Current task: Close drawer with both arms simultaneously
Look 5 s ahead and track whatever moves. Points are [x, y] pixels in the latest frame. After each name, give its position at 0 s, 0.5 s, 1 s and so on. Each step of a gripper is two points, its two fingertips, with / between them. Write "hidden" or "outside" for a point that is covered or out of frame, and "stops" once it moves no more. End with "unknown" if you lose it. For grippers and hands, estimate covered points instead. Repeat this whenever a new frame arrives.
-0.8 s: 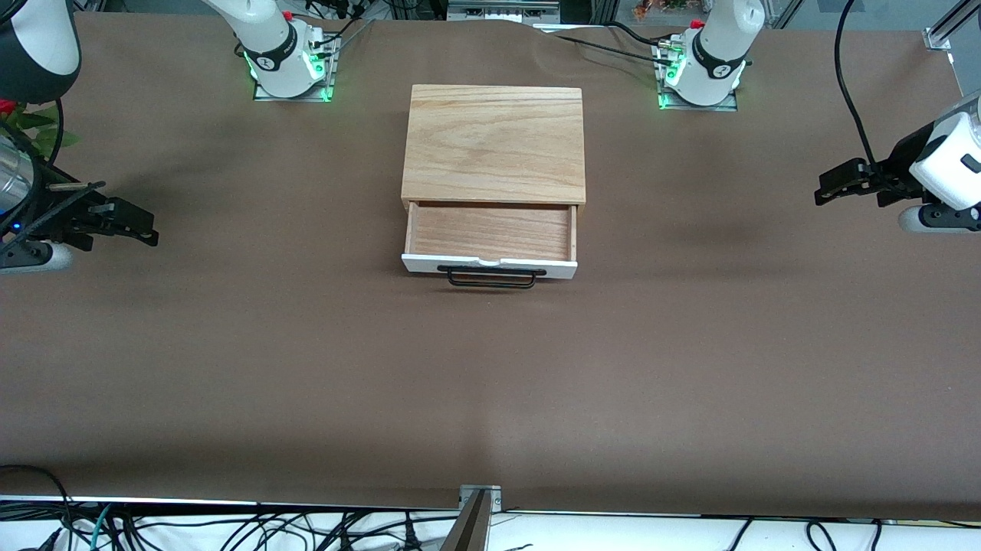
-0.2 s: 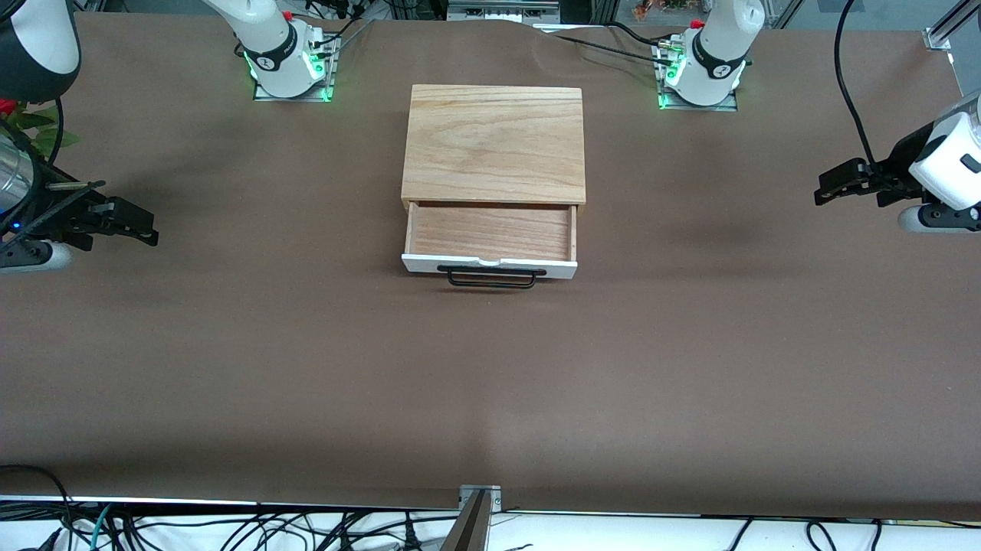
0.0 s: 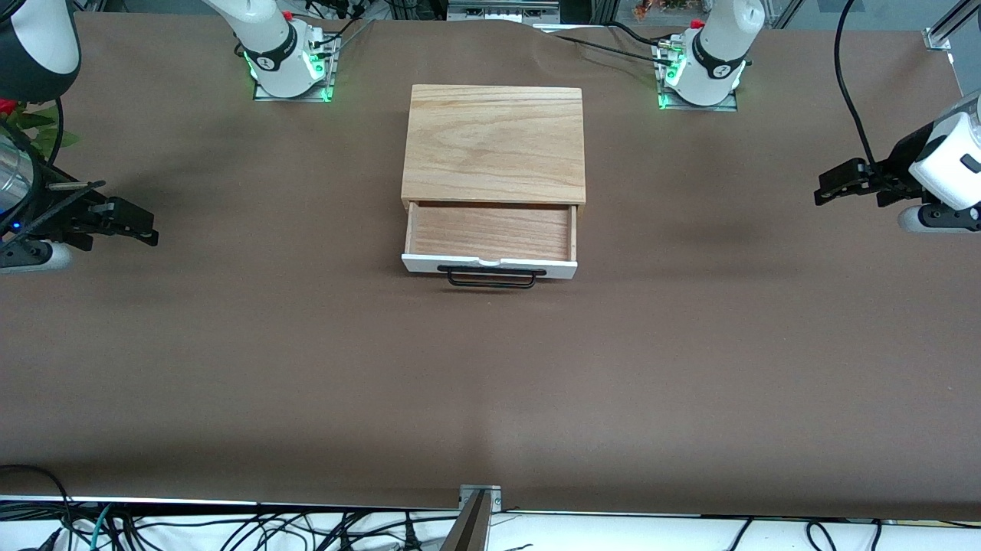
white-fronted wooden drawer: [490, 227] [490, 227] [490, 227] [490, 227] [490, 227] [490, 227] [490, 227] [490, 226] [490, 221] [491, 208] [493, 188]
robot's left gripper: [817, 199]/[875, 200] [818, 199]/[876, 200] [818, 199]/[876, 200] [819, 200]/[877, 200] [800, 206]/[856, 208] [699, 261]/[742, 265] [606, 289]/[645, 296] [570, 282]/[607, 289] [543, 286]/[580, 293] [528, 267]/[565, 275] [524, 222]/[561, 233]
robot's right gripper: [93, 245]/[153, 240] [93, 245]/[153, 240] [94, 244]/[153, 240] [125, 248]/[179, 241] [196, 262]/[241, 252] [268, 290]/[306, 277] [384, 313]/[419, 302] [405, 292]/[441, 283] [405, 279]/[440, 271] [404, 260]/[439, 255] [399, 230]/[434, 226]

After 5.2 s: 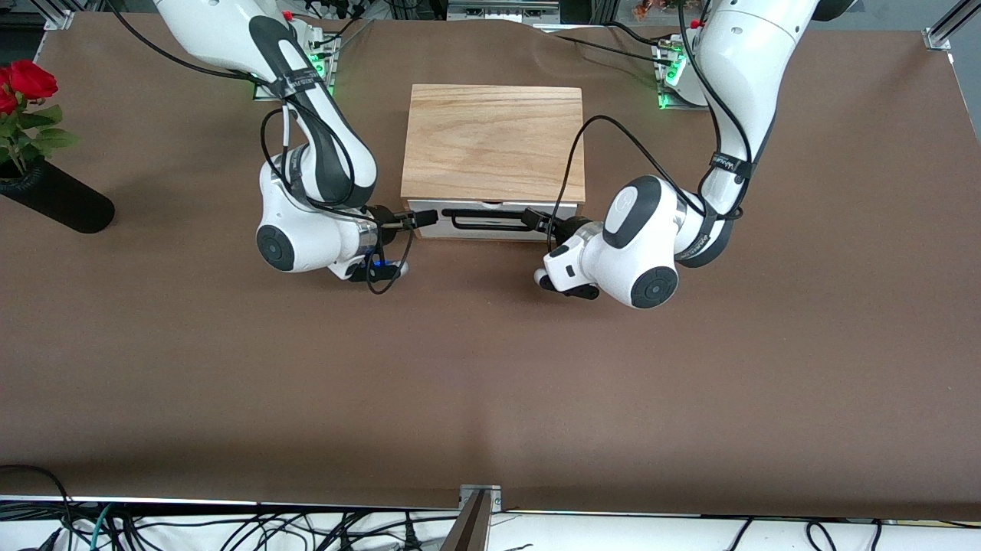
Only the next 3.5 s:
robot's left gripper: [527, 212]/[564, 223] [526, 207]/[562, 219] [535, 230]/[573, 243] [667, 285]/[712, 292] [770, 286]/[825, 289] [817, 227]/[878, 227] [796, 217]/[856, 218] [794, 208]/[854, 208]
robot's right gripper: [400, 220]/[434, 215] [399, 218]/[433, 214] [326, 253]/[365, 246] [196, 283]/[243, 265] [149, 252]/[203, 239] [106, 198]/[165, 192] [101, 185]/[162, 180] [100, 186]/[161, 181]

